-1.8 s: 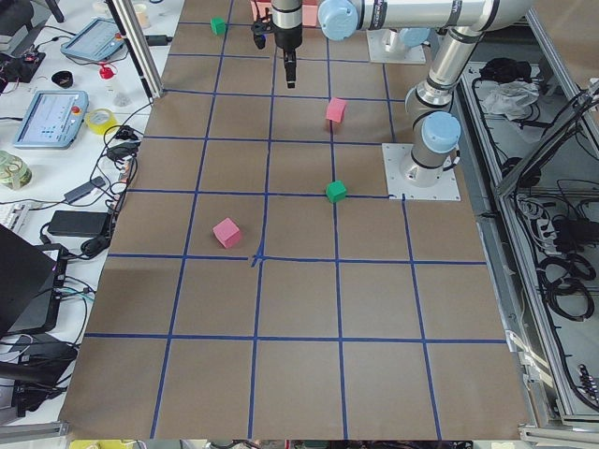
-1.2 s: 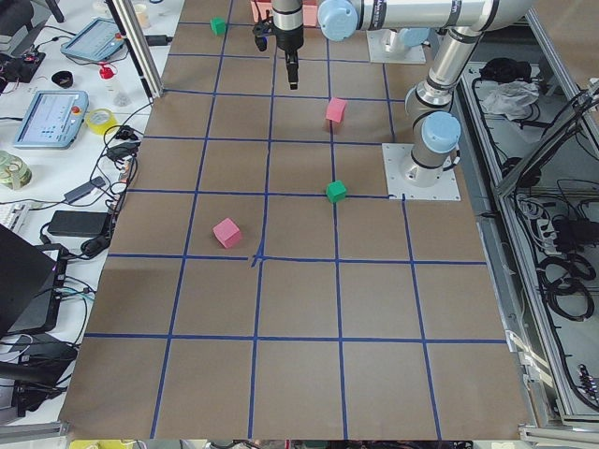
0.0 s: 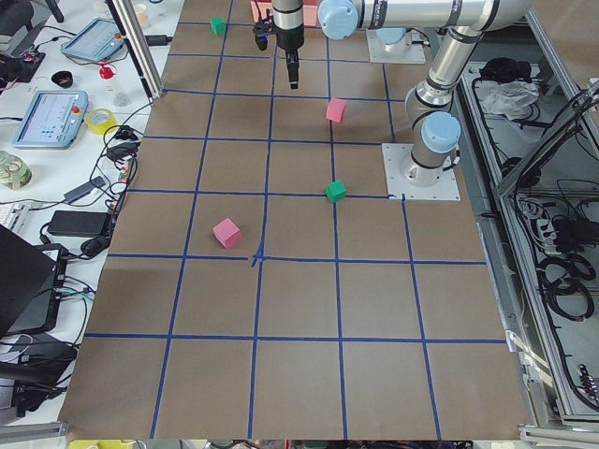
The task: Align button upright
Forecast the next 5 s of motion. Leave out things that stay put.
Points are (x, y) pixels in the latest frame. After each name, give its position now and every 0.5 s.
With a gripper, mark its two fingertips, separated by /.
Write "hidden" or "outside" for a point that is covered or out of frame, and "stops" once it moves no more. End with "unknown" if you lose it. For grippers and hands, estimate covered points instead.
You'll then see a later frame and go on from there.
robot's right gripper: outside outside outside (281, 0)/outside (279, 4)/outside (280, 4)/outside (283, 7)/outside (285, 10)/(280, 1) stops

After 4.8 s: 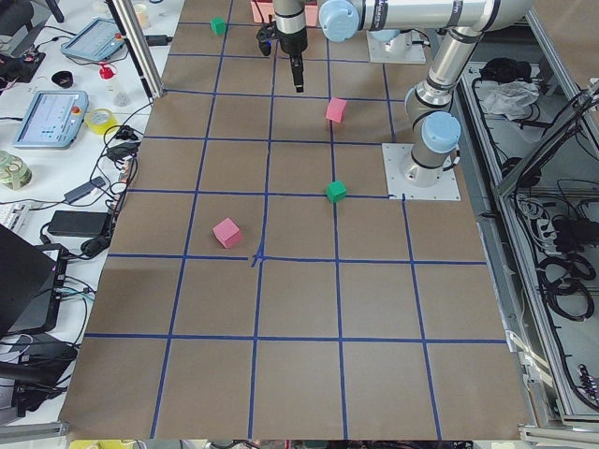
yellow-capped push button: hidden hidden hidden hidden hidden hidden hidden hidden hidden (271, 60) (272, 80)
robot's right gripper: (286, 11)/(281, 2) (287, 12)/(281, 4) (287, 12)/(281, 4) (285, 11)/(282, 7) (284, 7)/(281, 3) outside outside outside (264, 23)/(264, 18) (266, 61)/(266, 56) (270, 86)/(269, 80)

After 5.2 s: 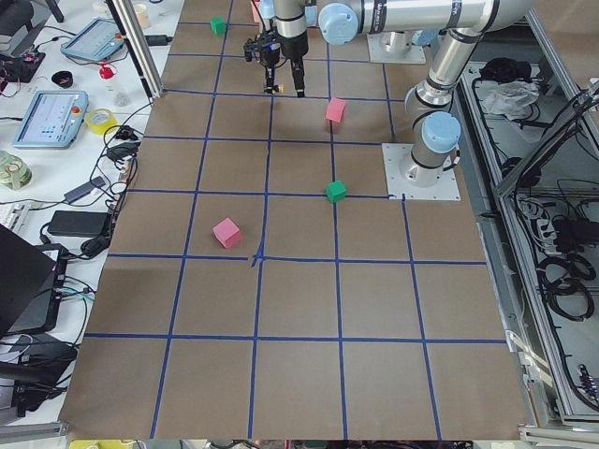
robot's left gripper: (302, 98)/(299, 80) (302, 98)/(299, 79) (302, 98)/(299, 80) (302, 98)/(299, 80) (301, 98)/(299, 80) (304, 85)/(302, 65) (290, 84)/(292, 62) (279, 95)/(282, 75) (277, 96)/(278, 77) (277, 100)/(278, 83) (280, 103)/(280, 86)
robot's right gripper: (271, 92)/(270, 87) (272, 96)/(271, 91) (272, 94)/(272, 83) (266, 48)/(266, 35) outside outside outside outside stops

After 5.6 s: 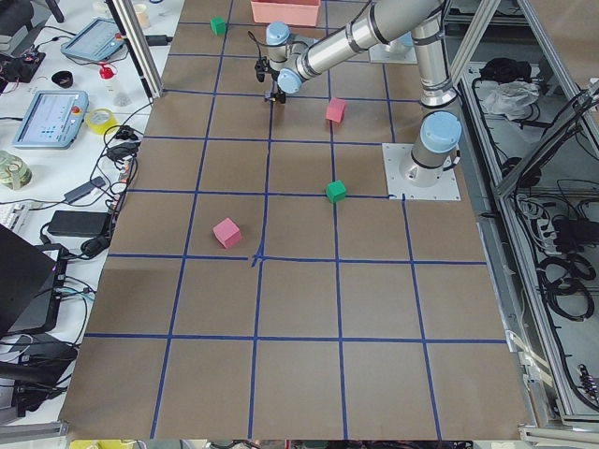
yellow-capped push button: (274, 96) (277, 95) hidden hidden hidden hidden (283, 81) (284, 84) (285, 86) (285, 88) hidden
robot's left gripper: (284, 101)/(284, 90) (287, 98)/(287, 90) (292, 88)/(289, 81) (290, 70)/(283, 64) (288, 69)/(279, 66) (286, 70)/(276, 67) (288, 74)/(279, 71) (289, 77)/(280, 75) (291, 78)/(281, 76) (292, 79)/(282, 77) (295, 77)/(276, 73)

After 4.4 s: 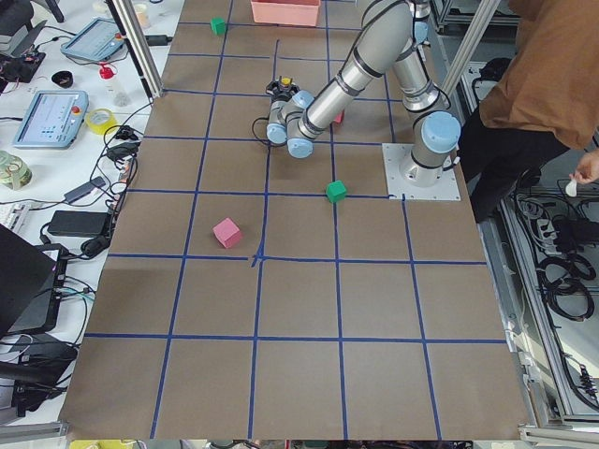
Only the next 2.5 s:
robot's left gripper: (291, 79)/(282, 77) (296, 79)/(278, 75) (287, 72)/(265, 67) (272, 80)/(252, 66) (265, 108)/(258, 90) (276, 90)/(272, 72)

